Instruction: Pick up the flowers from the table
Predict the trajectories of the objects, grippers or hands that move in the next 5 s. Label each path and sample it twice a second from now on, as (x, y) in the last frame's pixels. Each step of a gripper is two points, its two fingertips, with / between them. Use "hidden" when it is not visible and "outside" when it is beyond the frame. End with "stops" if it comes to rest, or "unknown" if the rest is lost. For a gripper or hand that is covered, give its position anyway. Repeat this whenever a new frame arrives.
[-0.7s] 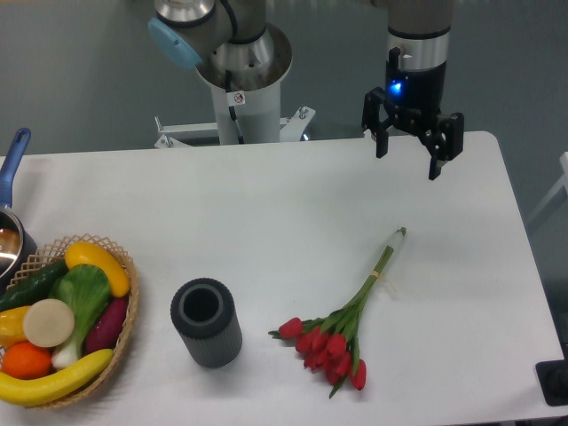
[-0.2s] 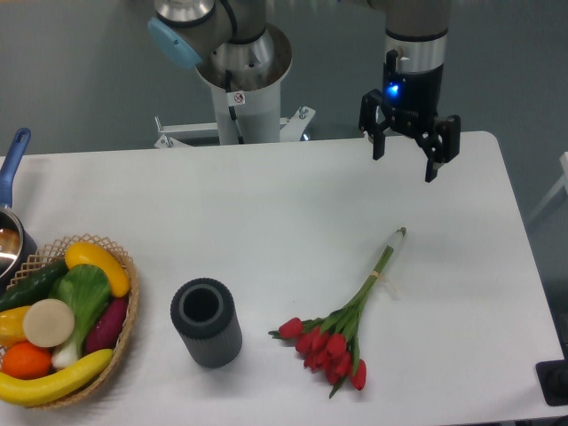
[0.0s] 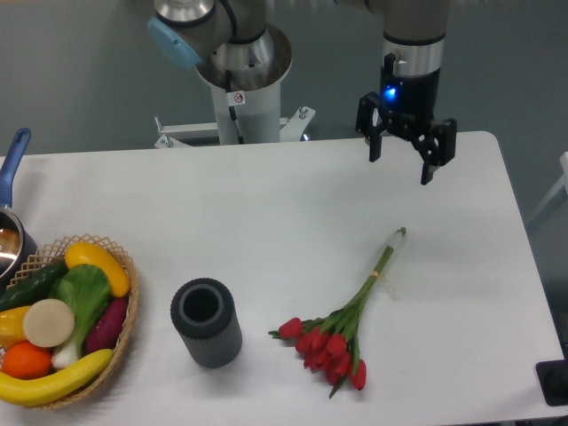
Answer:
bunch of red tulips: (342, 321) (342, 321) (342, 321) (342, 321) (342, 321) (342, 321) (342, 321) (341, 321) (345, 321) (350, 323) (351, 311)
gripper: (426, 181)/(378, 160) (400, 206)/(353, 184) (369, 252)/(324, 229) (368, 288)/(324, 263) (375, 310)/(333, 284) (376, 321)/(334, 295) (371, 320)/(330, 295) (362, 323)/(334, 305) (356, 320)/(341, 311) (361, 320)/(349, 313) (373, 313)/(359, 306)

